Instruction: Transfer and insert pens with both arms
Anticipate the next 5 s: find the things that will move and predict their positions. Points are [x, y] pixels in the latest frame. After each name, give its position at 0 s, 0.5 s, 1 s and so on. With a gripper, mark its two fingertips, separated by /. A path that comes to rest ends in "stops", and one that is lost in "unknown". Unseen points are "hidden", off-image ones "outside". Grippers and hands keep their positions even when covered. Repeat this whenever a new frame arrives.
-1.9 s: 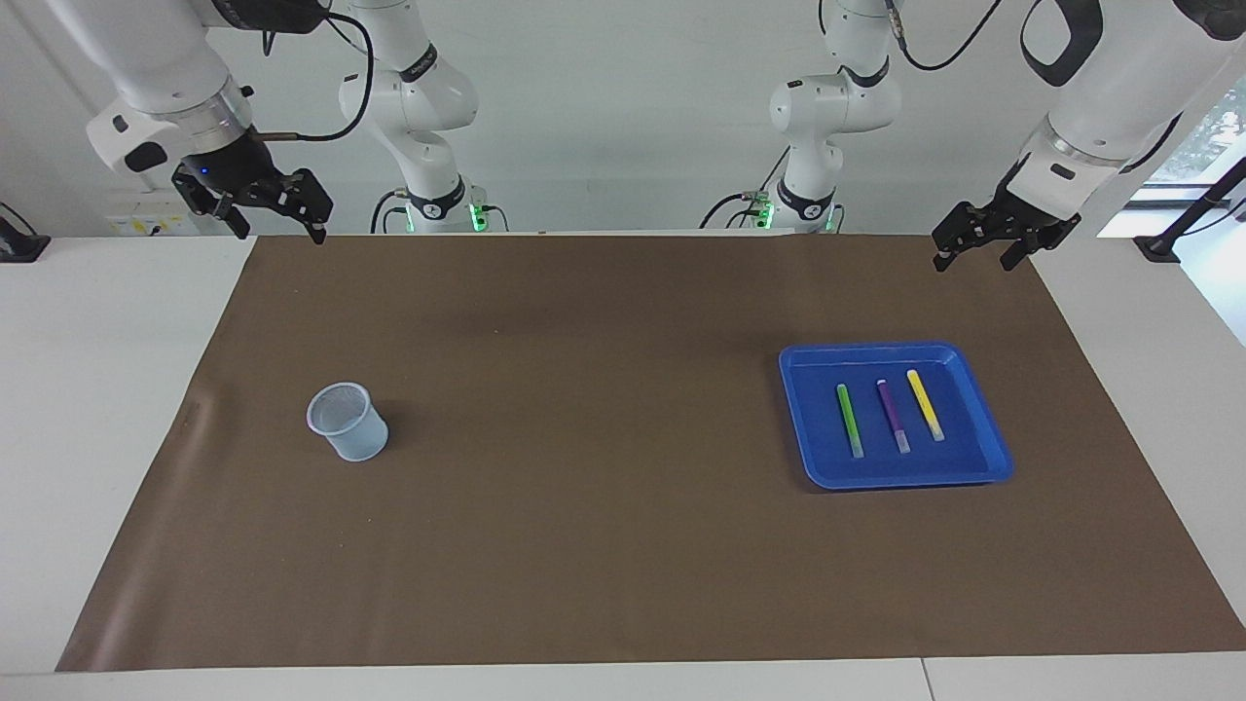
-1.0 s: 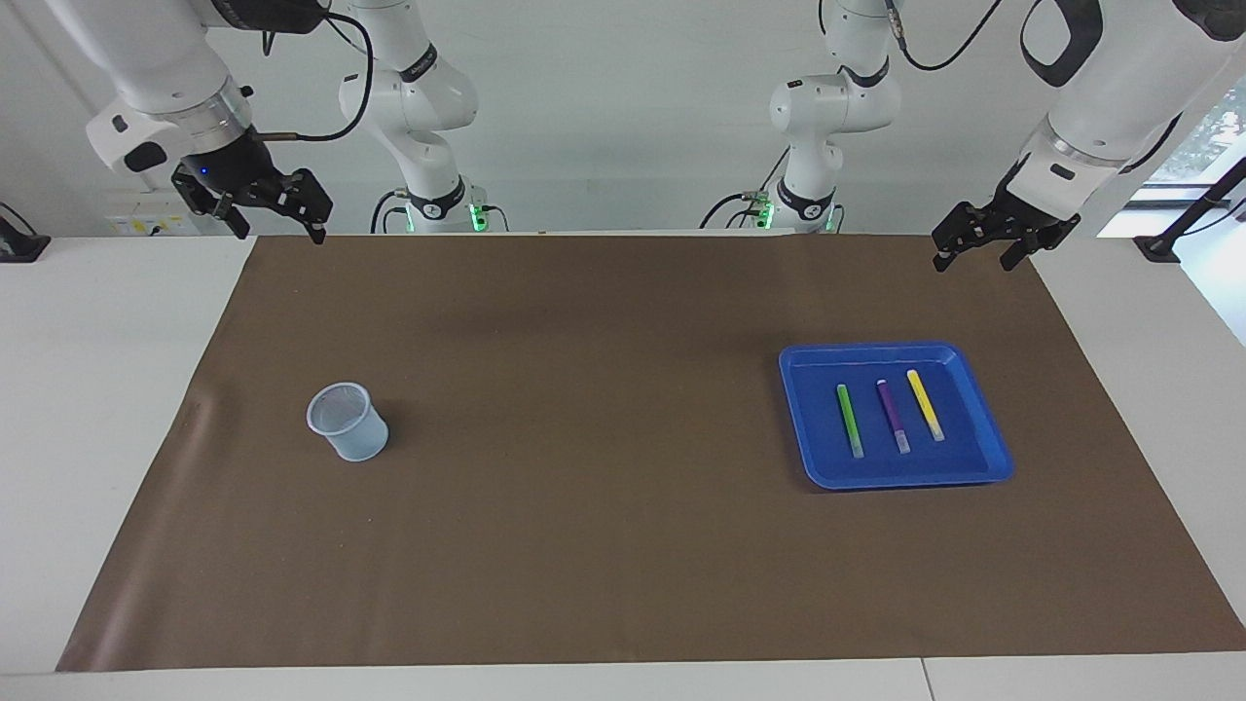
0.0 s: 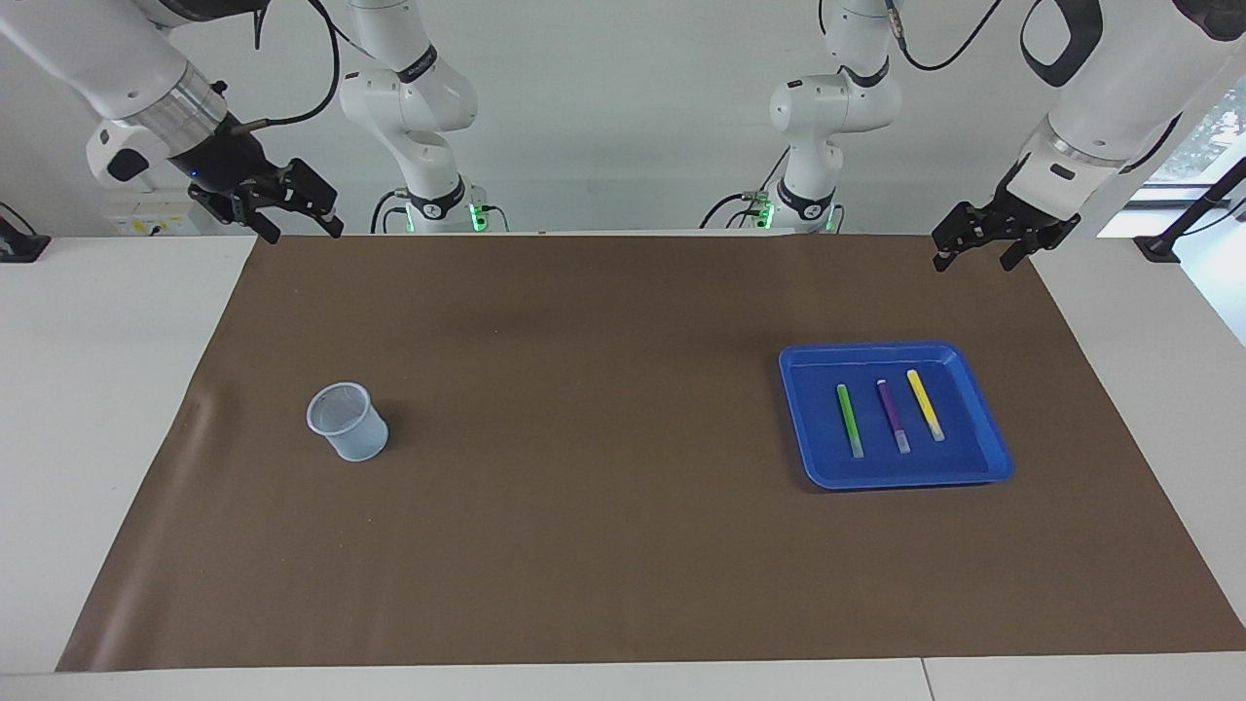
green pen: [849, 421] [849, 421] [849, 421] [849, 421] [849, 421] [849, 421] [849, 421] [849, 421] [852, 419] [848, 391] [749, 364]
robot's left gripper: [941, 267]/[1003, 265] [939, 267]/[1002, 265] [923, 271]/[986, 272] [893, 327]/[952, 327] [859, 367]/[914, 368] [842, 399]/[895, 401] [827, 417]/[877, 420] [834, 423]/[867, 424] [846, 424]/[855, 424] [859, 392]/[868, 391] [744, 371]/[751, 366]
robot's right gripper: [293, 237]/[353, 230] [348, 247]/[403, 233] [384, 248]/[427, 231] [402, 246]/[441, 226] [406, 247]/[444, 227] [419, 246]/[452, 226] [427, 245]/[462, 224] [428, 245]/[462, 224] [428, 245]/[462, 224] [428, 245]/[463, 224] [493, 267]/[527, 246]

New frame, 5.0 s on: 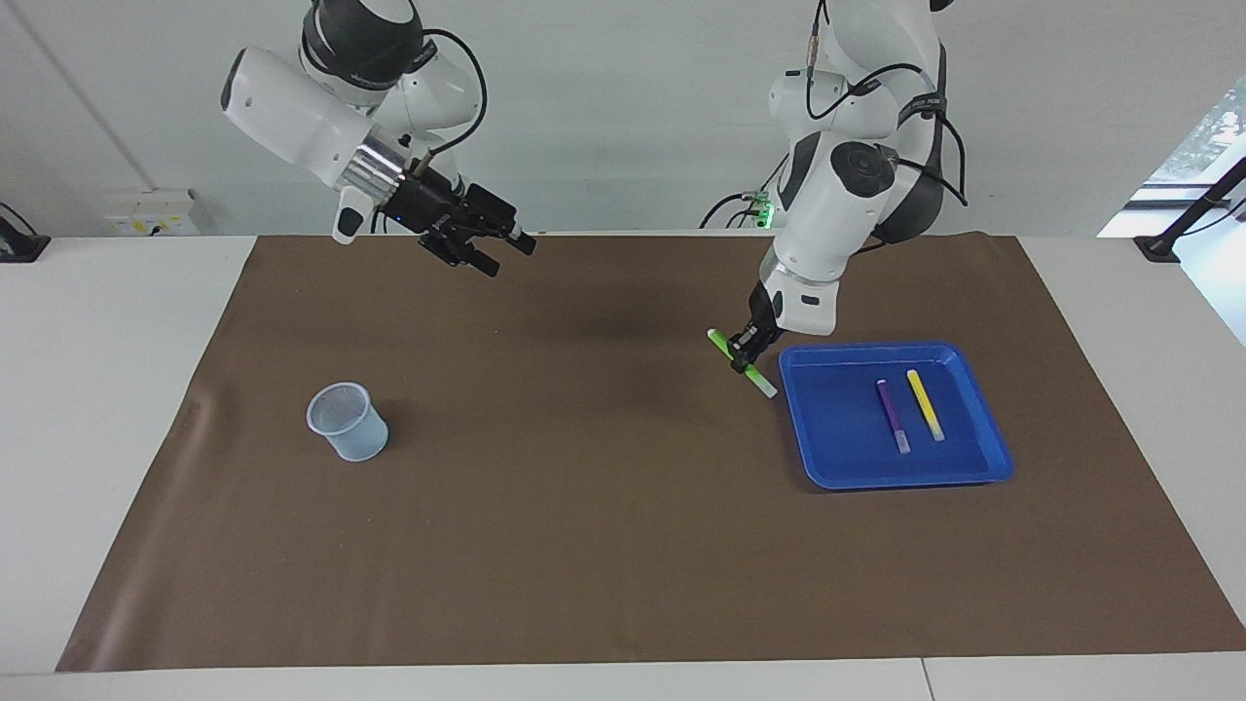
green pen: [742, 362] [686, 353] [596, 336] [581, 329] [575, 327] [576, 329] [578, 329] [563, 326] [544, 321] [375, 341] [336, 370]
robot's left gripper: [737, 369]/[744, 364] [647, 361]/[650, 355] [591, 342]/[593, 336] [573, 331]/[576, 325] [573, 333]/[575, 326] [573, 334]/[576, 328] [575, 335]/[578, 329] [574, 339]/[579, 326] [606, 359]/[636, 333] [709, 395]/[747, 373] [815, 401]/[864, 397]
robot's right gripper: [496, 270]/[530, 249] [525, 297]/[548, 283] [539, 307]/[559, 297] [544, 314]/[564, 306] [550, 311]/[566, 305] [551, 311]/[564, 306] [555, 311]/[560, 309] [555, 311]/[560, 309] [494, 304]/[503, 301] [350, 323]/[364, 318] [315, 360]/[328, 354]

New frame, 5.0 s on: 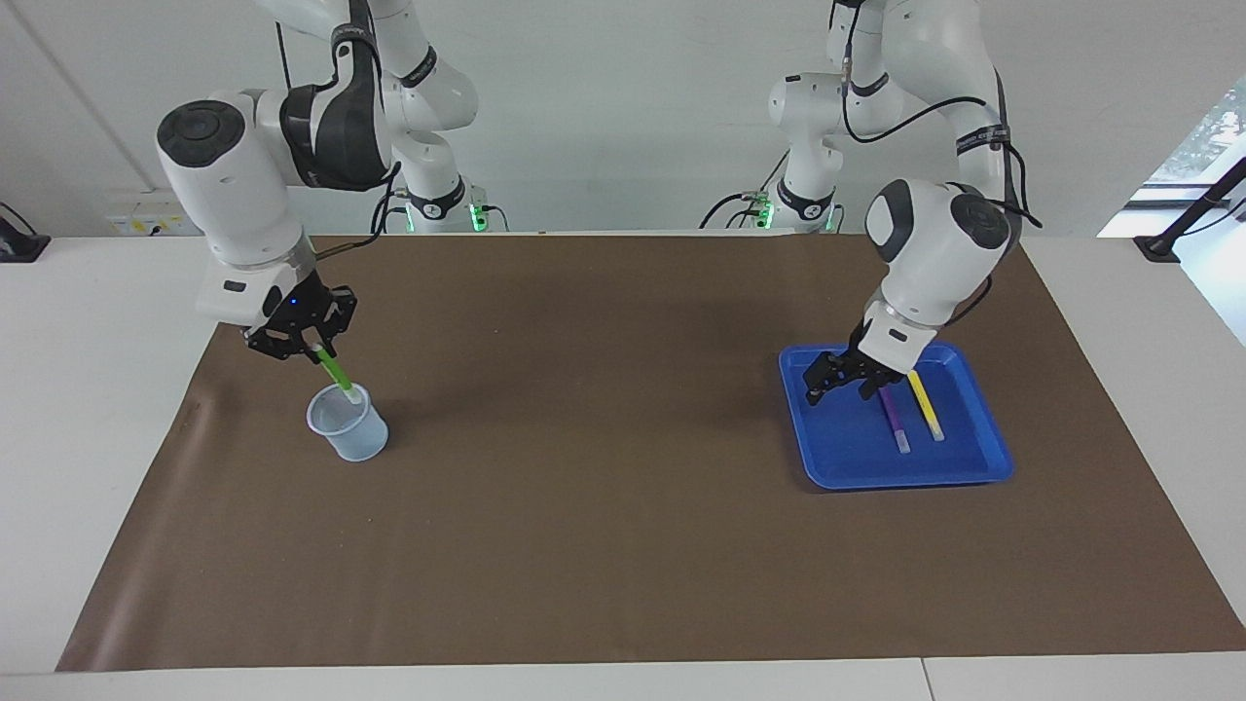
green pen: [335, 372] [333, 392] [342, 403] [347, 409] stops
purple pen: [894, 417] [894, 417] [894, 417] [890, 417] [897, 399] [794, 361] [724, 356] [656, 351] [588, 347] [580, 343] [573, 340]
robot's left gripper: [819, 400]/[868, 398] [873, 402]/[924, 406] [861, 409]/[904, 413] [883, 416]/[892, 416] [883, 384]/[892, 383] [787, 363]/[793, 358] [688, 352]/[691, 347] [615, 336]/[618, 332] [581, 349]/[582, 344] [568, 343]/[569, 338] [563, 340]/[565, 336]
robot's right gripper: [314, 362]/[327, 356] [315, 383]/[327, 376] [327, 396]/[339, 390] [322, 399]/[349, 385] [301, 404]/[359, 375] [380, 380]/[430, 347] [455, 351]/[489, 331] [490, 334]/[507, 320] [522, 304]/[538, 290] [520, 313]/[534, 301] [532, 315]/[546, 305]

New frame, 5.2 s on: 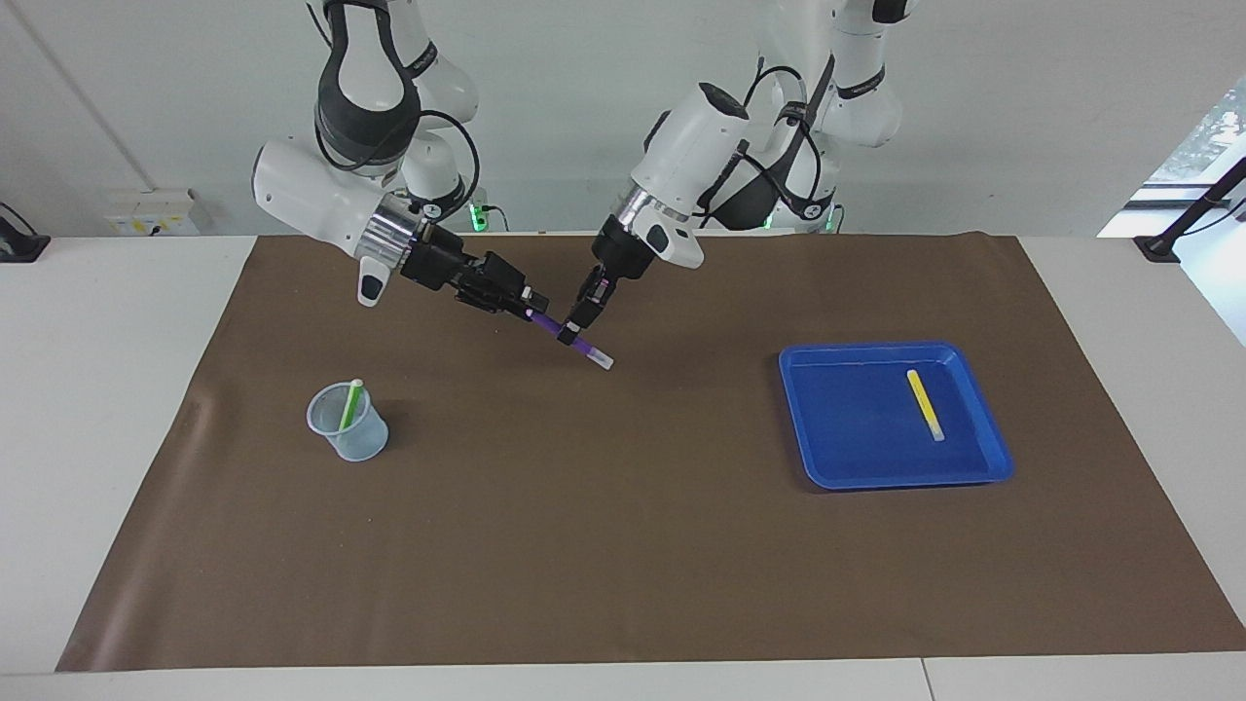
purple pen: [570, 339] [570, 339] [570, 339] [567, 337] [504, 336] [399, 345] [336, 366] [329, 387] [333, 404] [335, 419] [335, 421]
yellow pen: [925, 405] [925, 405] [925, 405] [925, 405] [925, 405] [925, 405] [925, 405] [925, 405] [926, 404] [927, 403] [903, 385]
robot's left gripper: [563, 340]/[565, 336] [563, 341]/[565, 336] [563, 341]/[564, 336] [561, 344]/[566, 330] [625, 381]/[645, 355] [763, 416]/[794, 398] [874, 411]/[920, 406] [904, 404]/[953, 404] [901, 409]/[934, 409] [922, 409]/[931, 409] [874, 383]/[882, 380]
robot's right gripper: [534, 315]/[545, 308] [537, 315]/[545, 309] [538, 315]/[542, 312] [537, 315]/[542, 312] [469, 307]/[478, 304] [346, 330]/[358, 324] [284, 355]/[296, 349] [298, 370]/[309, 364] [310, 381]/[321, 375] [303, 374]/[344, 349] [389, 353]/[438, 325]

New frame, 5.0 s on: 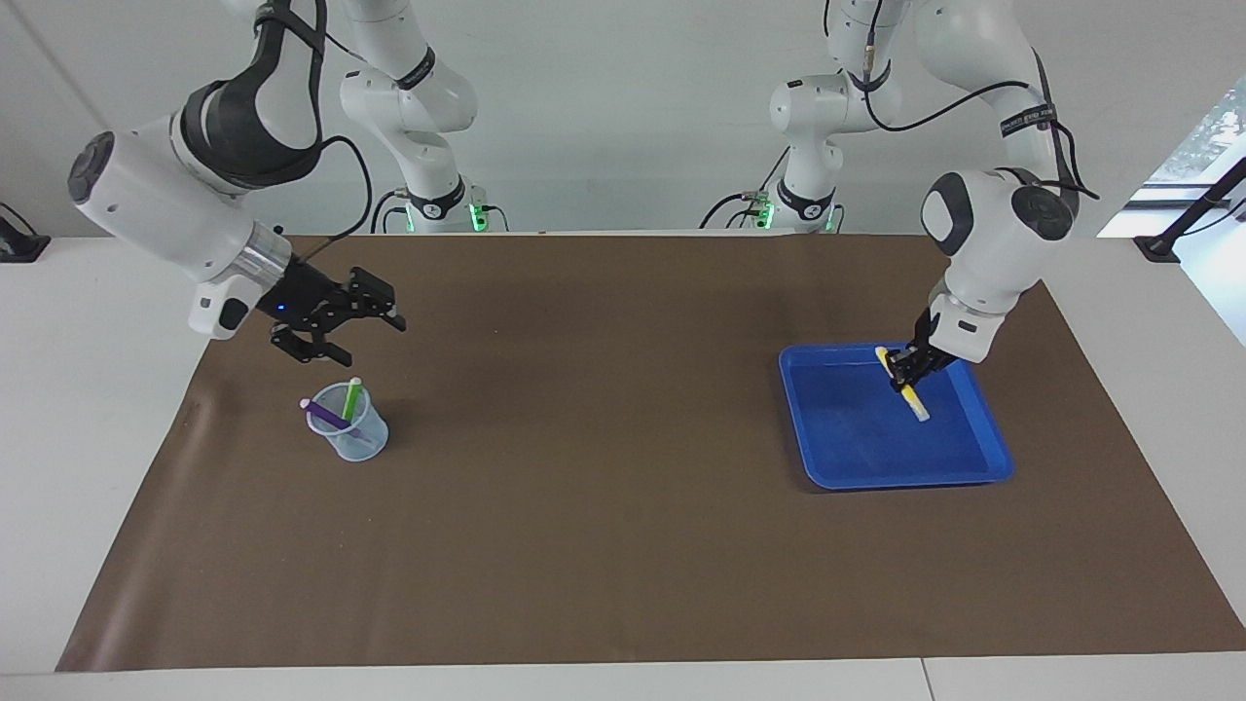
yellow pen: [901, 384] [768, 365] [667, 357] [615, 350] [599, 347] [596, 347] [578, 344] [476, 334] [321, 340] [307, 369] [310, 364]
robot's left gripper: [867, 382]/[875, 379] [749, 367]/[754, 362] [655, 366]/[658, 360] [616, 358]/[618, 353] [597, 353]/[598, 348] [595, 353]/[596, 347] [593, 353]/[594, 347] [629, 378]/[643, 354] [727, 389]/[759, 368] [830, 359]/[876, 353] [909, 316]/[962, 316]
robot's right gripper: [398, 350]/[446, 324] [478, 345]/[511, 333] [520, 340]/[543, 332] [534, 334]/[552, 328] [554, 326]/[571, 322] [560, 326]/[569, 324] [562, 325]/[567, 323] [452, 300]/[461, 297] [286, 317]/[299, 311] [287, 355]/[300, 348] [290, 346]/[302, 339]

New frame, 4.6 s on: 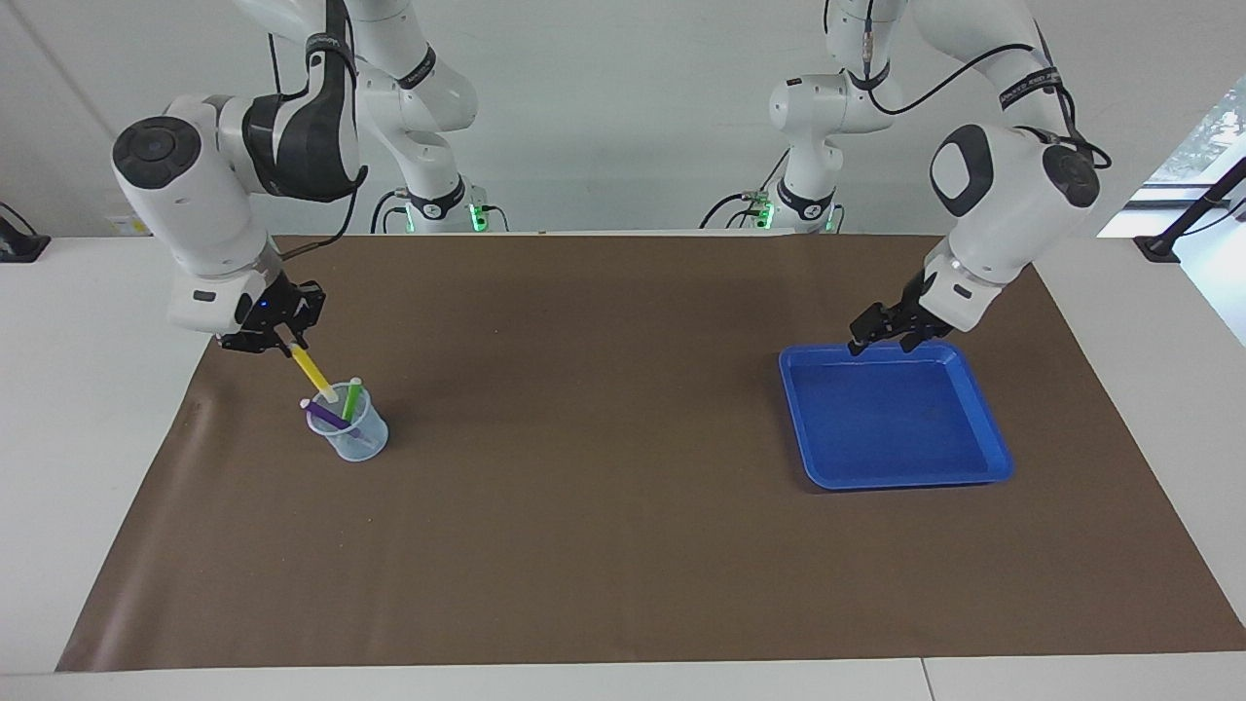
yellow pen: [310, 368] [310, 363] [338, 403] stops
robot's left gripper: [851, 352]/[899, 349] [915, 302]/[970, 303] [943, 264]/[1005, 266] [932, 270]/[993, 273] [912, 271]/[974, 274] [913, 270]/[975, 274] [915, 270]/[977, 273] [914, 268]/[977, 271] [922, 268]/[985, 270] stops
robot's right gripper: [288, 352]/[300, 345] [292, 348]/[303, 342] [287, 358]/[316, 343] [238, 304]/[309, 274] [229, 254]/[302, 227] [216, 257]/[291, 233] [210, 254]/[289, 236] [217, 240]/[295, 228] [239, 235]/[315, 230] [238, 227]/[311, 226] [234, 239]/[308, 239]

